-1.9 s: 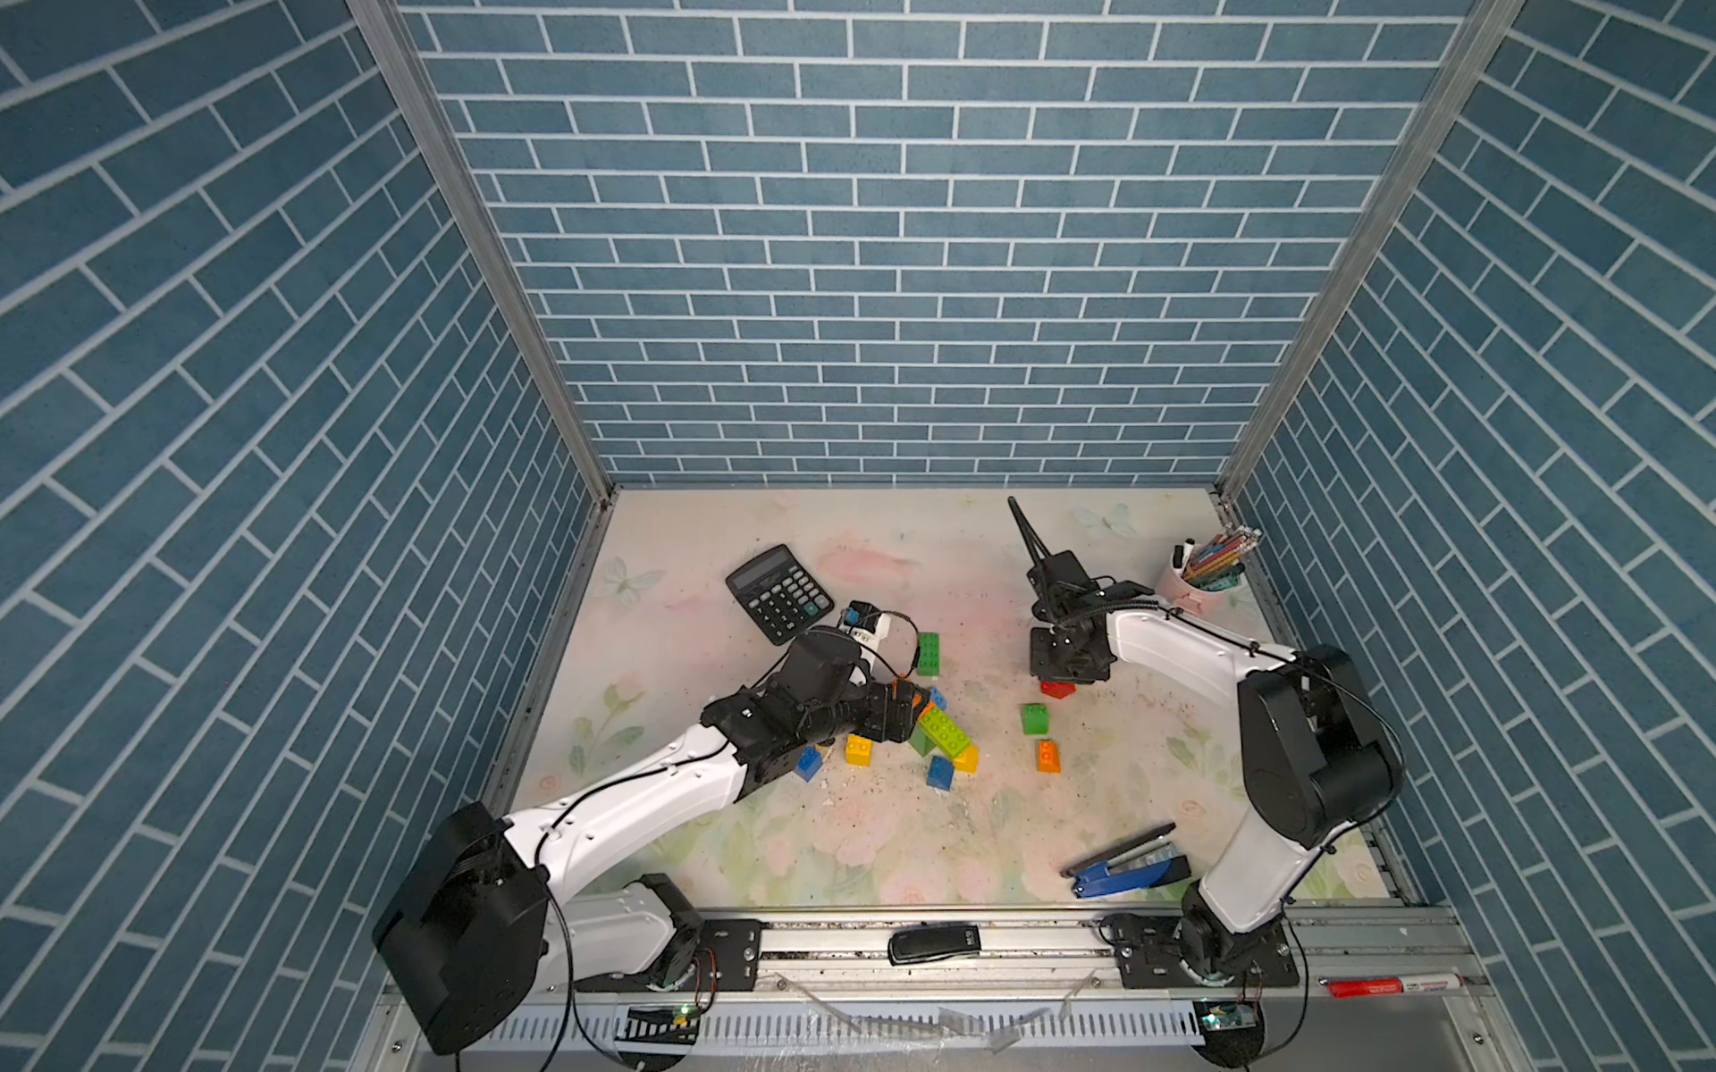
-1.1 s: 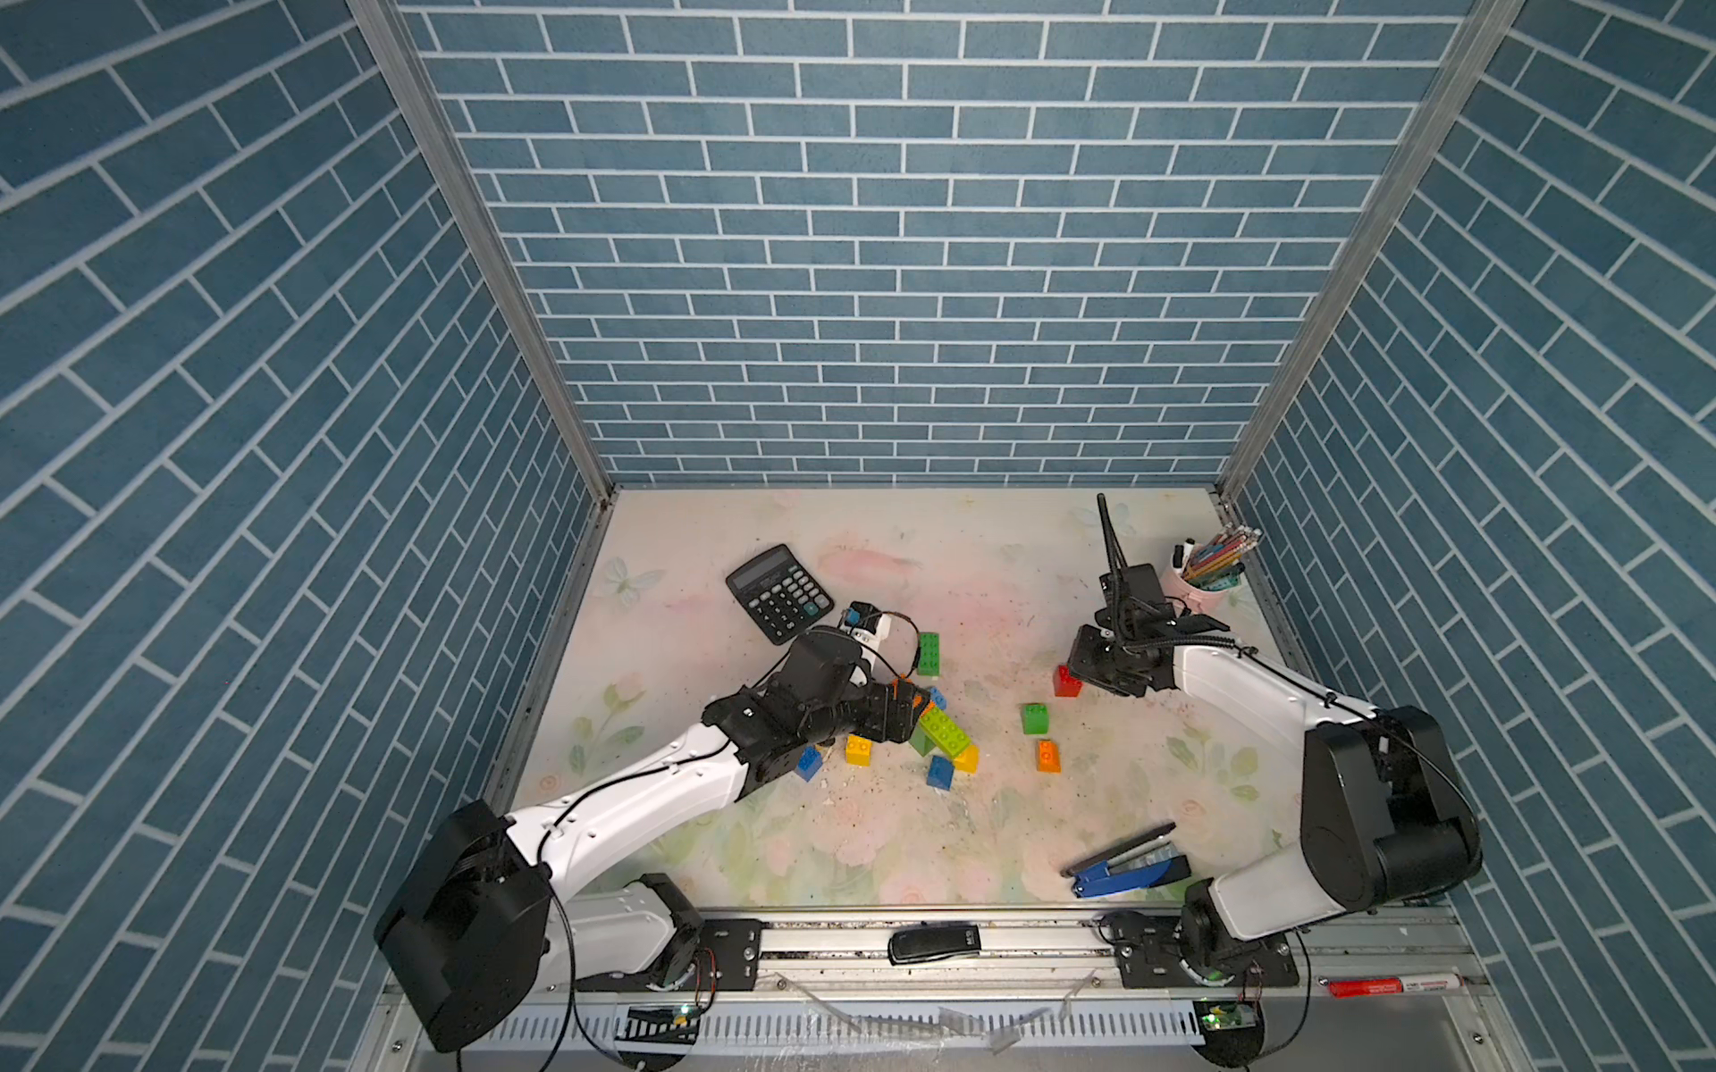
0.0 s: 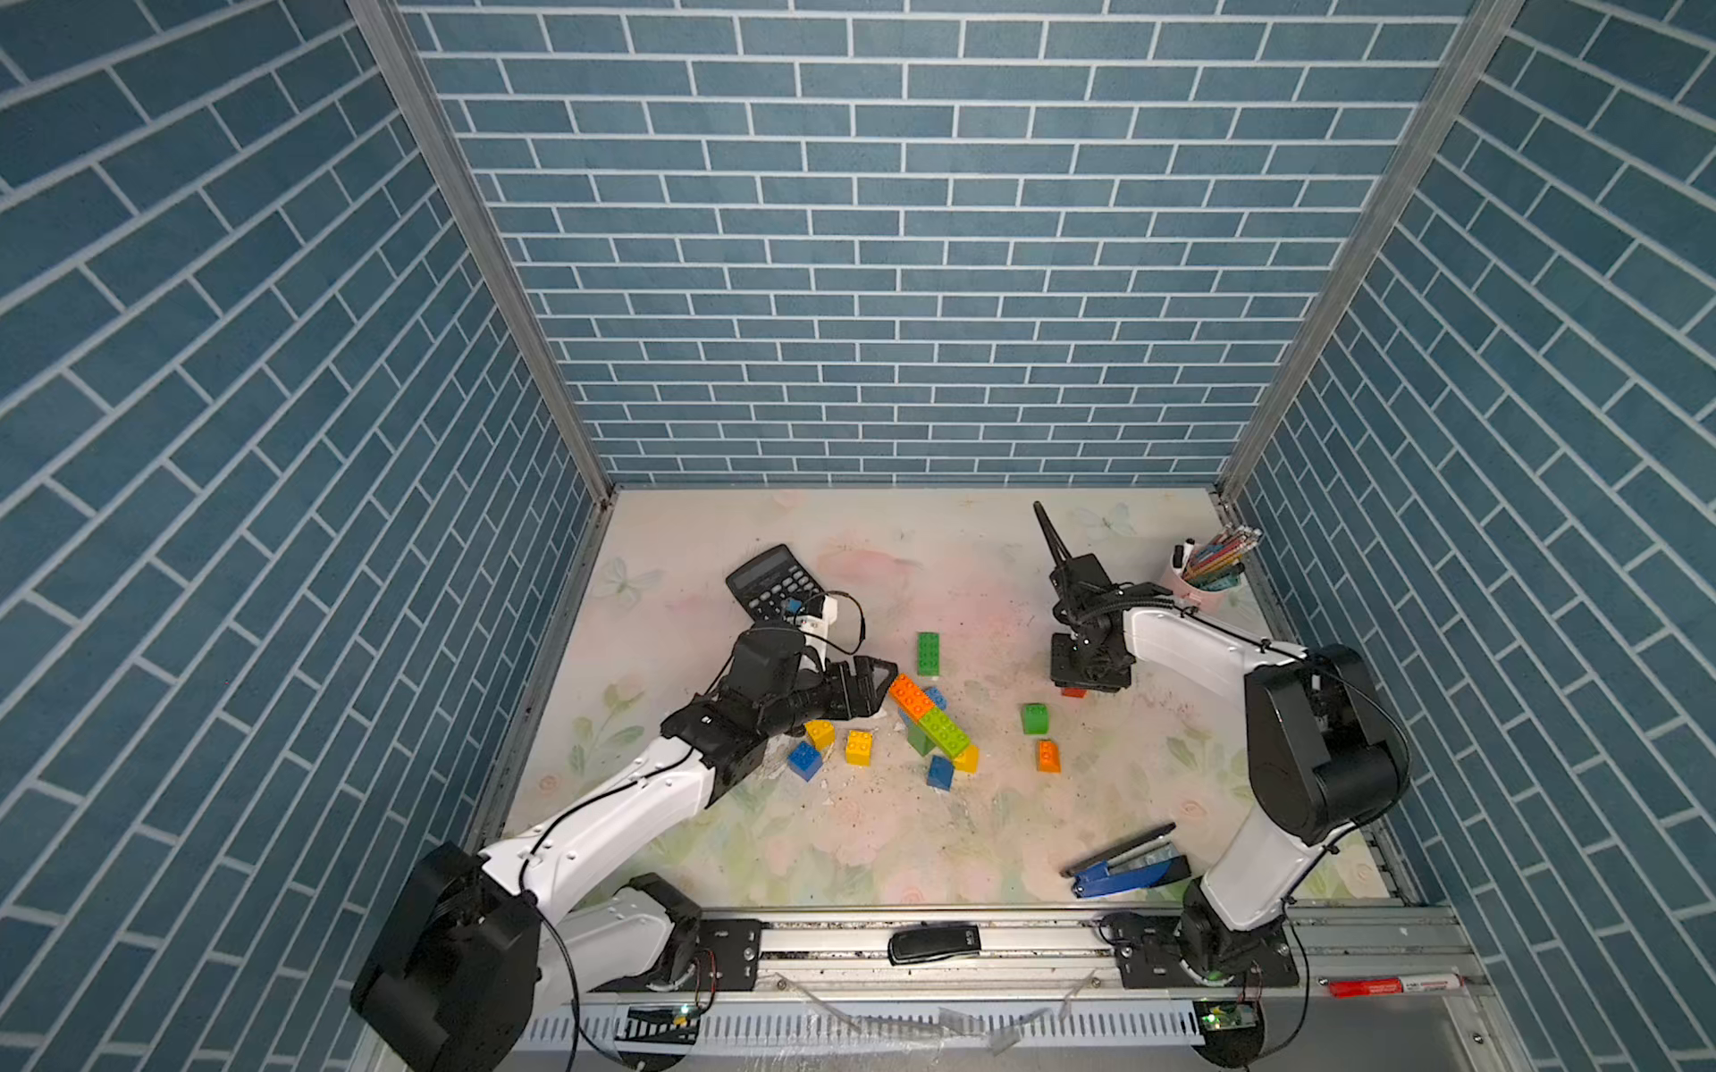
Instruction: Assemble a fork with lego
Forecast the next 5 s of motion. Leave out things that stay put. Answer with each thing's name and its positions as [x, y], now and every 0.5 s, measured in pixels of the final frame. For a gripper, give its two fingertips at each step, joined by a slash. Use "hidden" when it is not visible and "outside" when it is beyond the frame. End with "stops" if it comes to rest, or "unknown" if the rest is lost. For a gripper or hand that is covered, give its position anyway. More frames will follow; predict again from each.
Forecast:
red lego brick: [1072, 683] hidden [957, 678] hidden hidden hidden hidden hidden hidden [925, 708] [926, 707]
robot's right gripper: [1062, 679]/[1089, 682] [1055, 669]/[1076, 668] [960, 675]/[979, 664] [929, 700]/[947, 686] [921, 704]/[940, 690] [921, 711]/[939, 697] [920, 712]/[938, 698] [922, 718]/[940, 703] [923, 718]/[941, 704] [904, 719]/[947, 686] [987, 689]/[1023, 678]

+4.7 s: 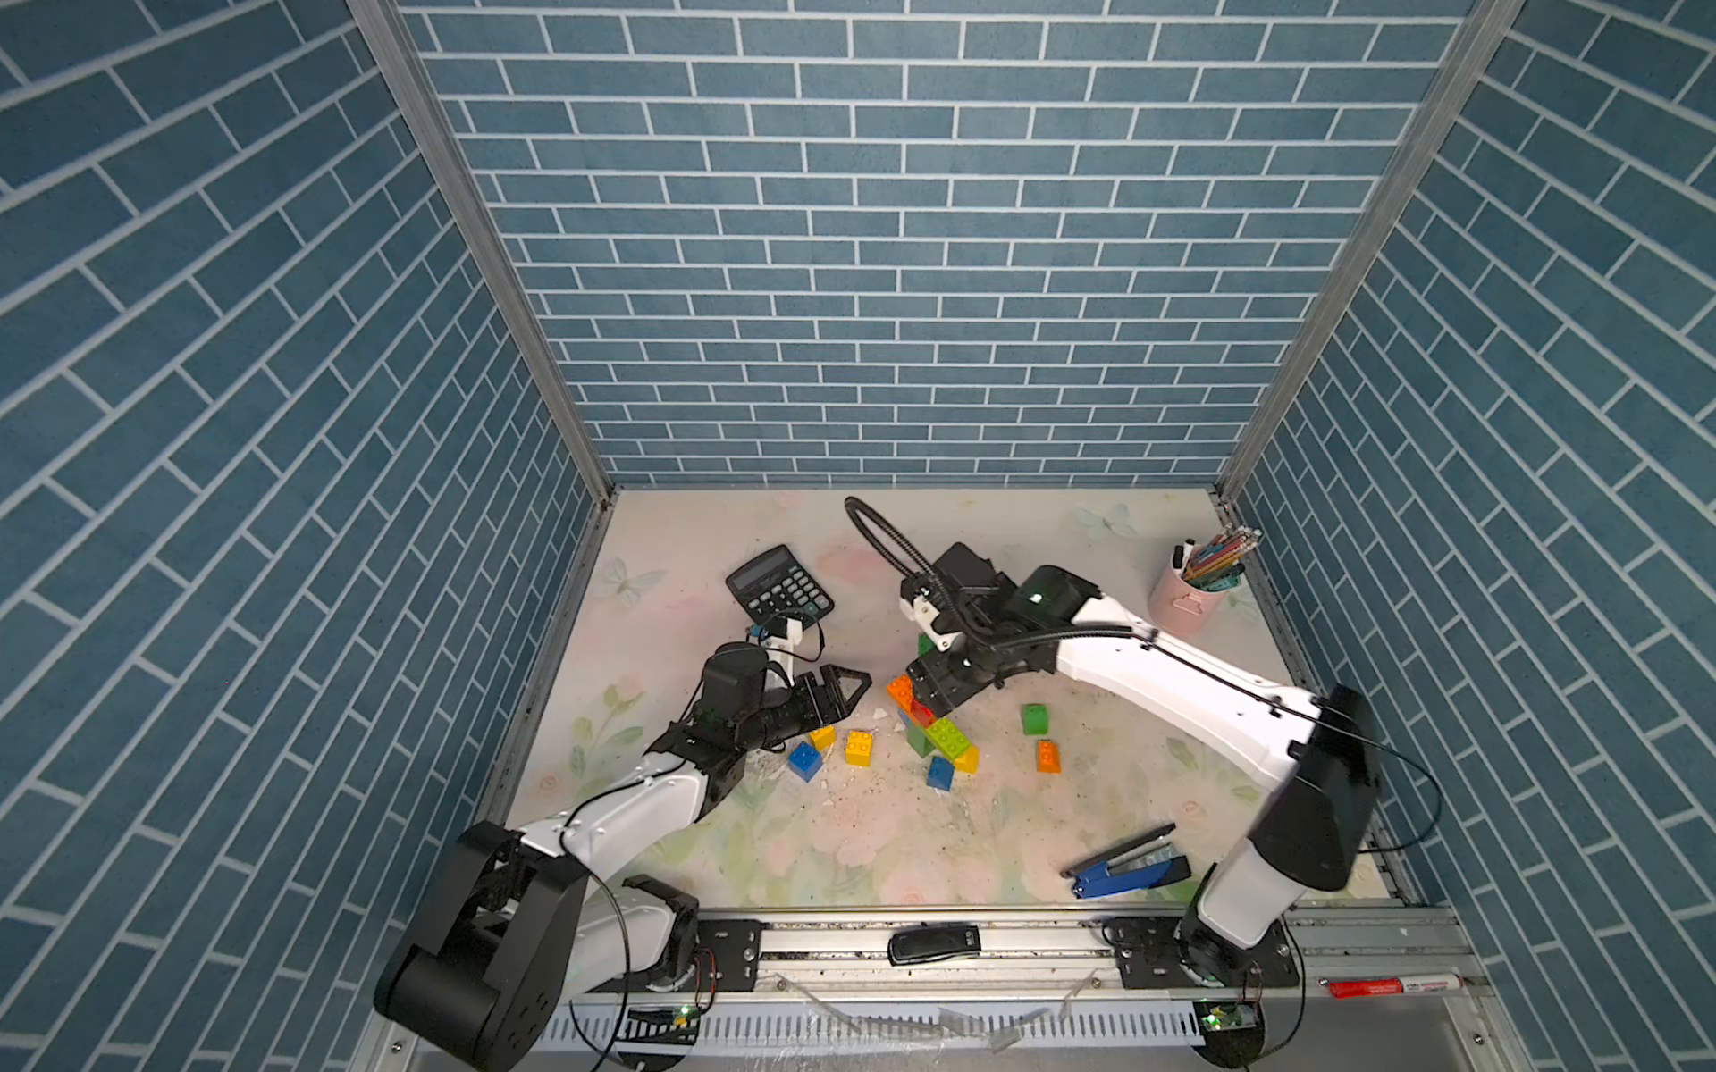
green square lego brick: [1035, 718] hidden hidden hidden hidden hidden hidden hidden [1005, 651] [993, 673] [981, 695]
robot's left gripper: [835, 693]/[869, 679] [840, 646]/[889, 651] [873, 675]/[924, 692] [875, 671]/[926, 690] [879, 670]/[929, 688] [889, 681]/[936, 698] [890, 681]/[936, 698] [884, 674]/[929, 687] [901, 684]/[936, 694] stops
robot's right gripper: [917, 697]/[960, 667] [1016, 712]/[1050, 707] [1020, 712]/[1052, 712] [1022, 715]/[1047, 715] [1025, 707]/[1046, 707] [1017, 678]/[1038, 675] [1011, 698]/[1031, 695] [1011, 690]/[1031, 688] [995, 644]/[1014, 640] [989, 642]/[1008, 637] [960, 696]/[977, 685]

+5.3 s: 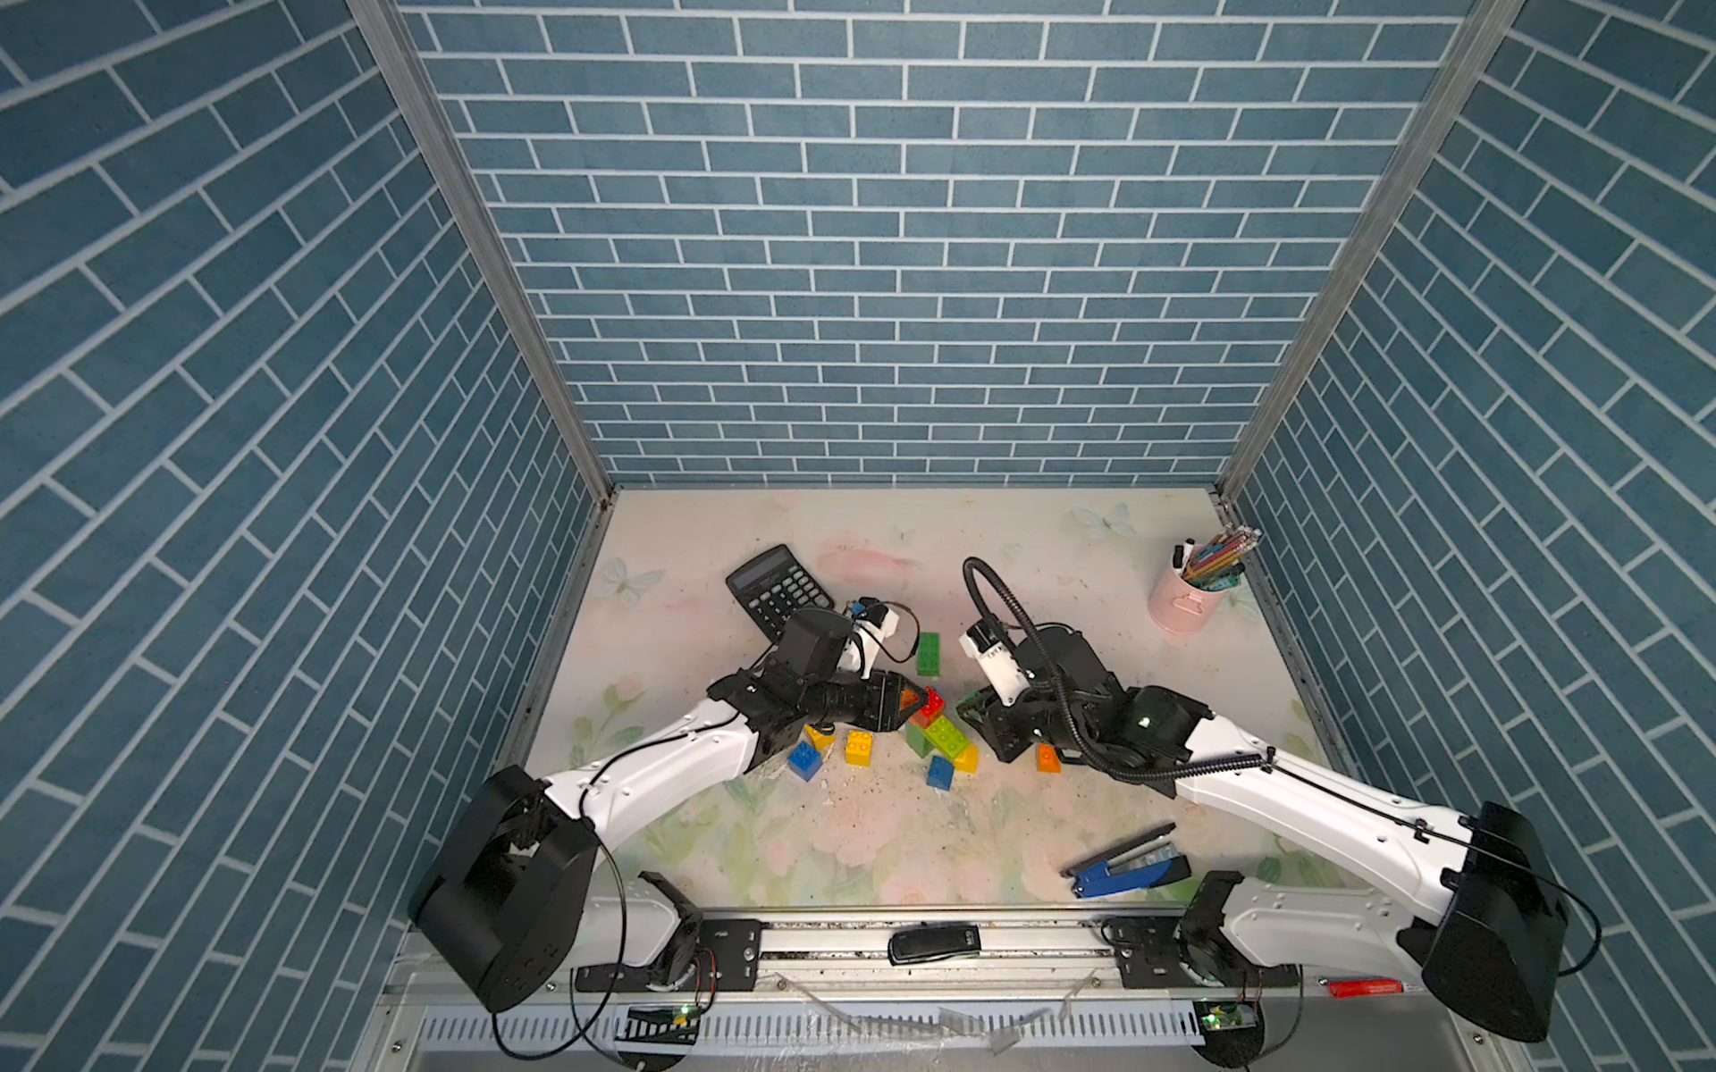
robot's right gripper: [960, 712]/[976, 699] [951, 732]/[967, 718] [944, 737]/[960, 723] [941, 738]/[957, 723] [937, 742]/[952, 727] [937, 740]/[953, 725] [946, 721]/[964, 707] [948, 723]/[966, 710] [938, 717]/[955, 703] stops

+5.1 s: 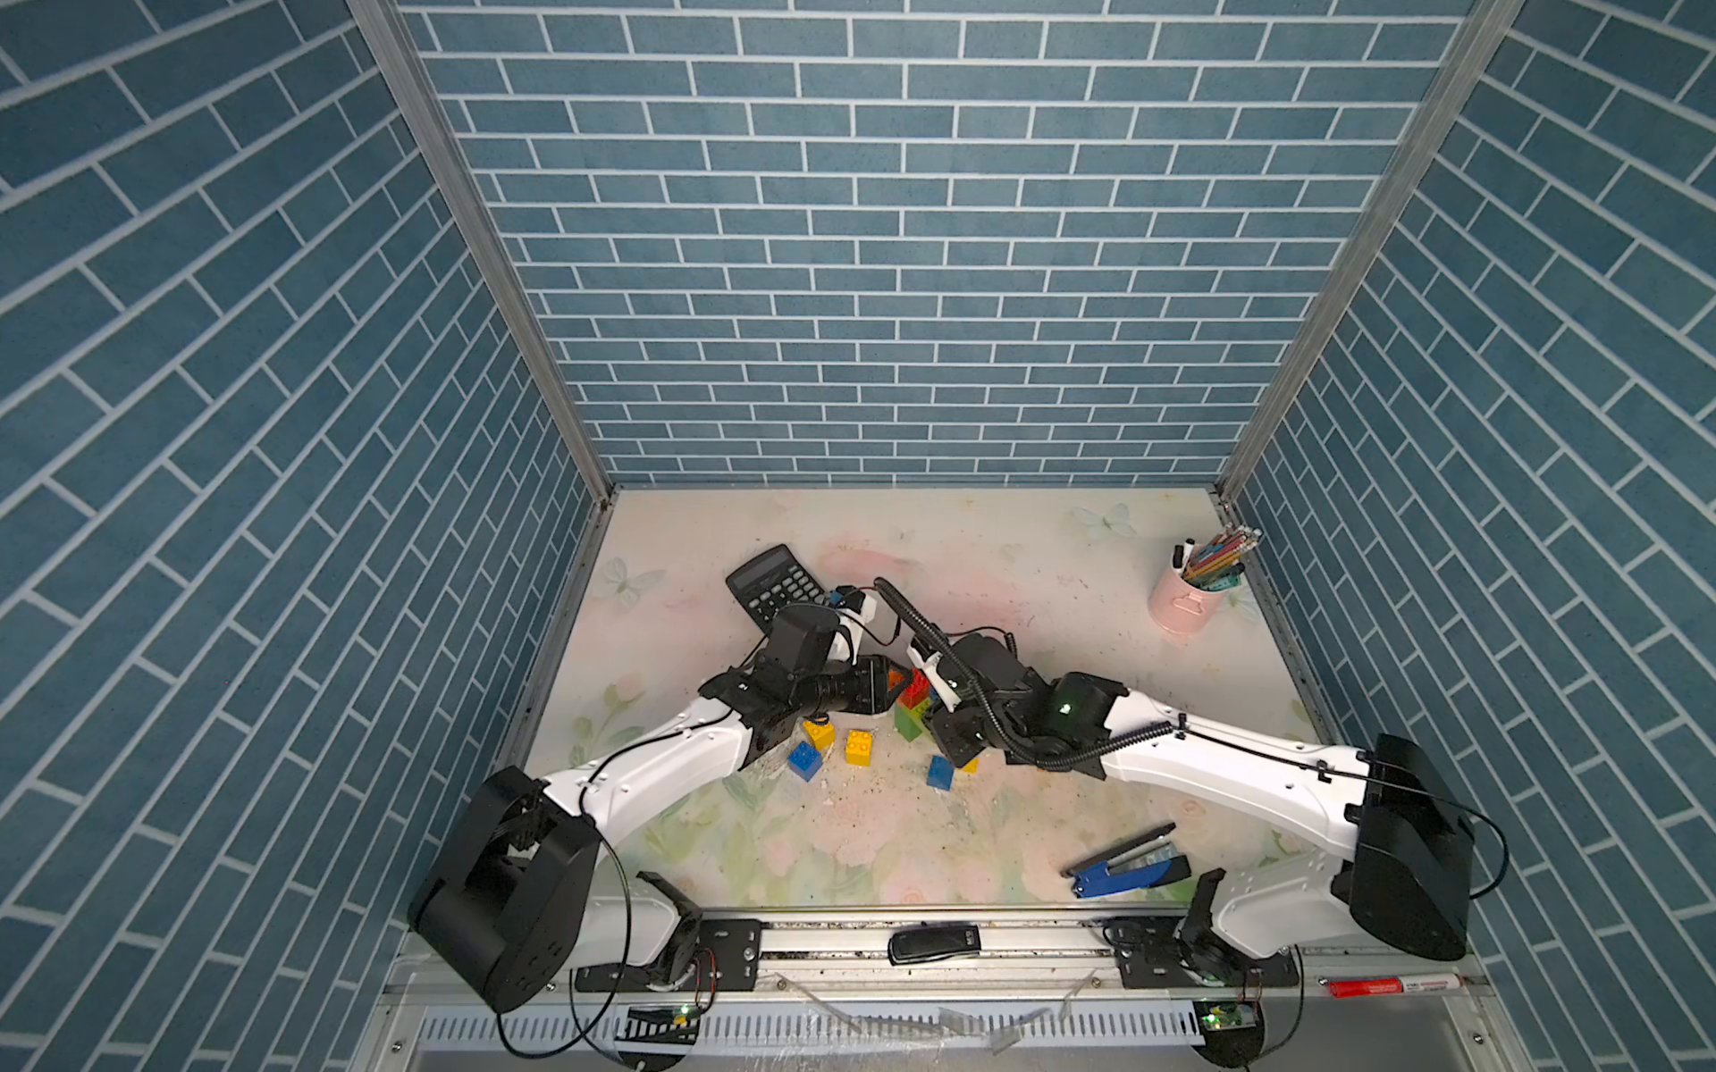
robot's right gripper: [925, 721]/[943, 707] [928, 713]/[946, 699] [925, 721]/[943, 707] [925, 723]/[943, 709] [923, 726]/[941, 712] [923, 725]/[940, 711] [925, 721]/[943, 707] [926, 719]/[944, 706] [925, 717]/[943, 705] [903, 711]/[953, 680] [942, 684]/[977, 689]

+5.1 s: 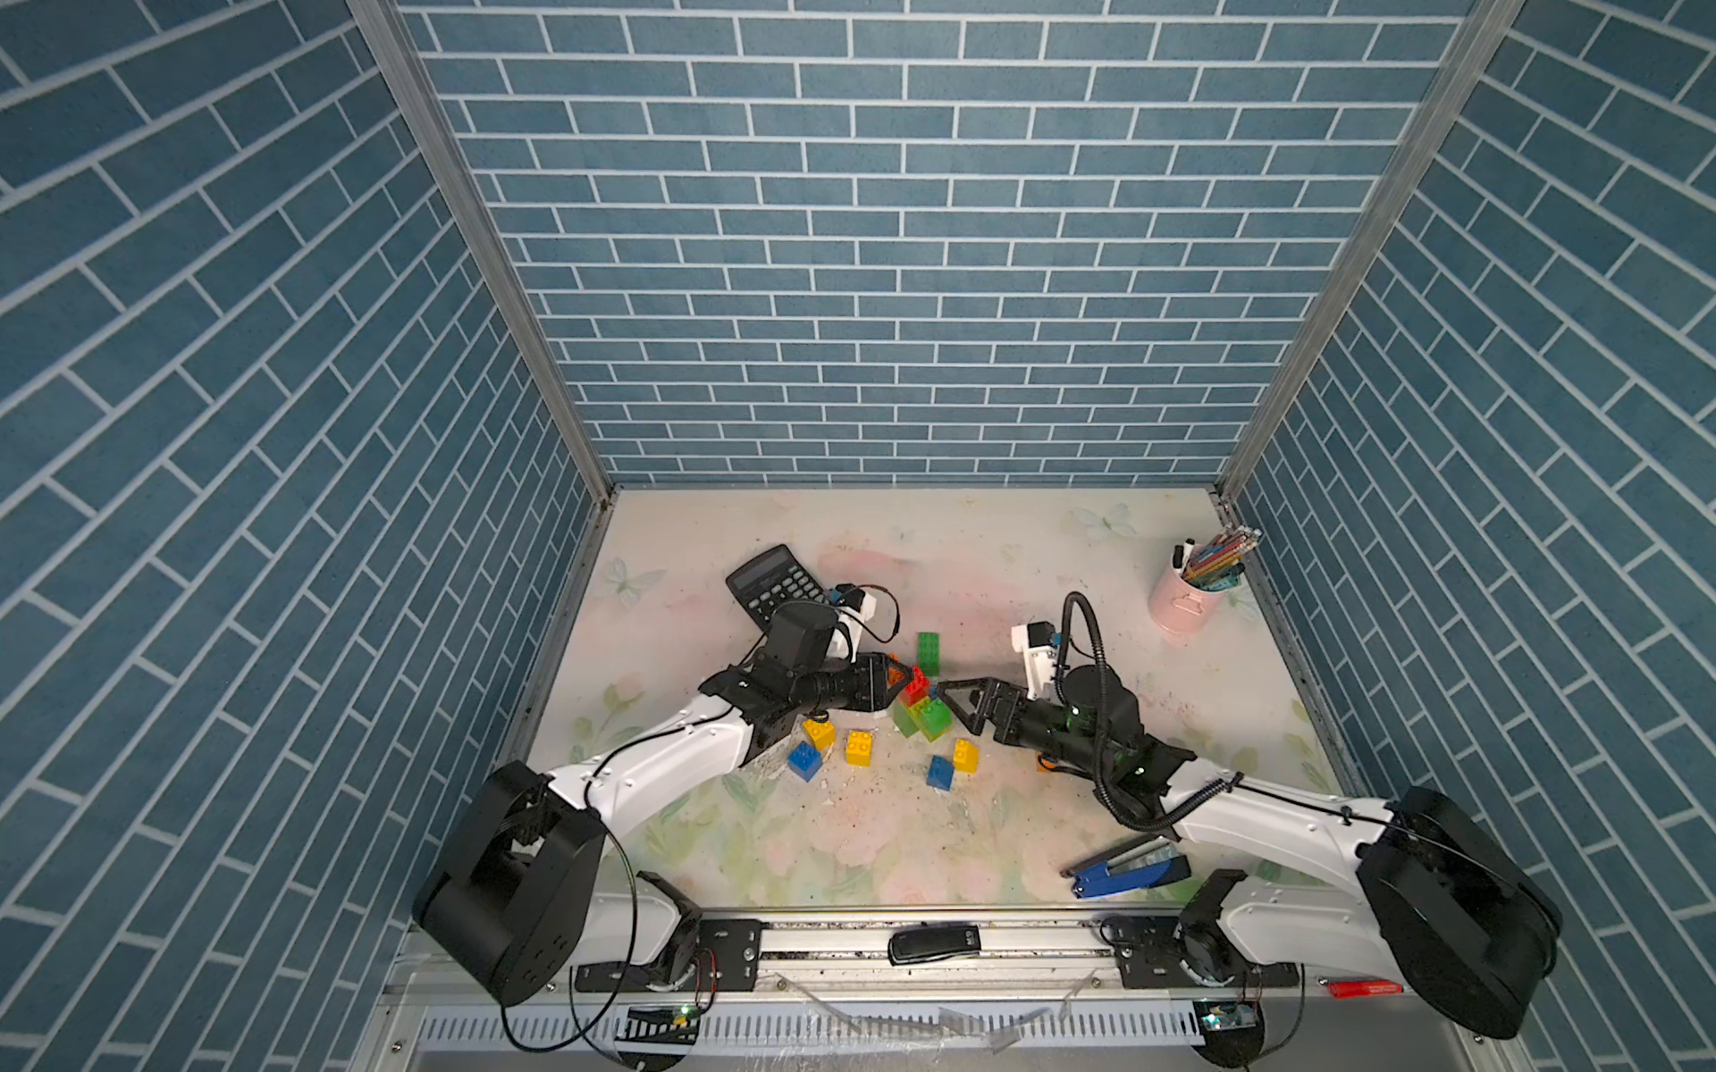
robot's right gripper: [941, 686]/[971, 695] [927, 695]/[949, 713] [924, 695]/[938, 717] [924, 693]/[933, 715] [924, 694]/[930, 713] [924, 693]/[928, 710] [923, 692]/[927, 708] [928, 676]/[936, 704] [922, 690]/[933, 718] stops

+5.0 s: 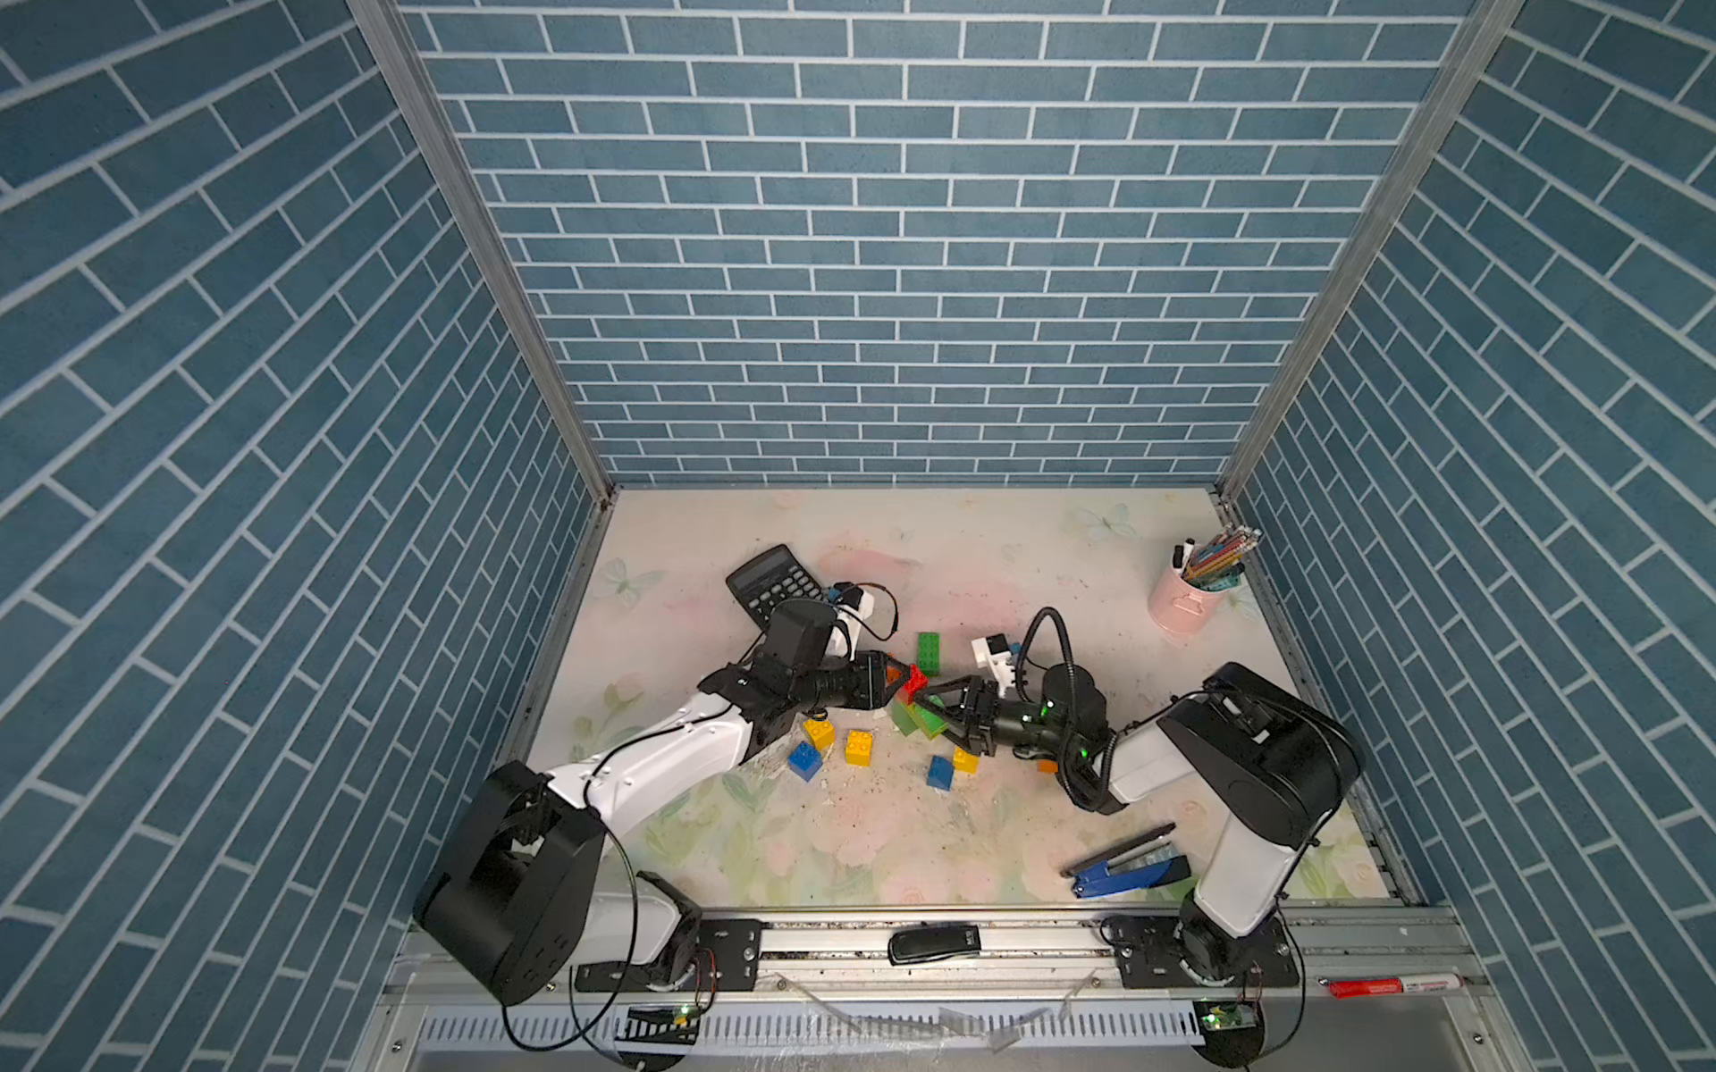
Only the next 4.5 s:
small orange lego brick: [1048, 756] [1048, 756] [1048, 756] [1048, 756] hidden hidden hidden hidden [1029, 785] hidden
robot's right gripper: [917, 696]/[924, 715] [921, 697]/[926, 712] [918, 695]/[931, 722] [968, 671]/[1001, 684] [1024, 730]/[1069, 732] [1007, 741]/[1050, 735] [1016, 735]/[1061, 735] [998, 738]/[1049, 743] [990, 776]/[1036, 777] [994, 785]/[1032, 772]

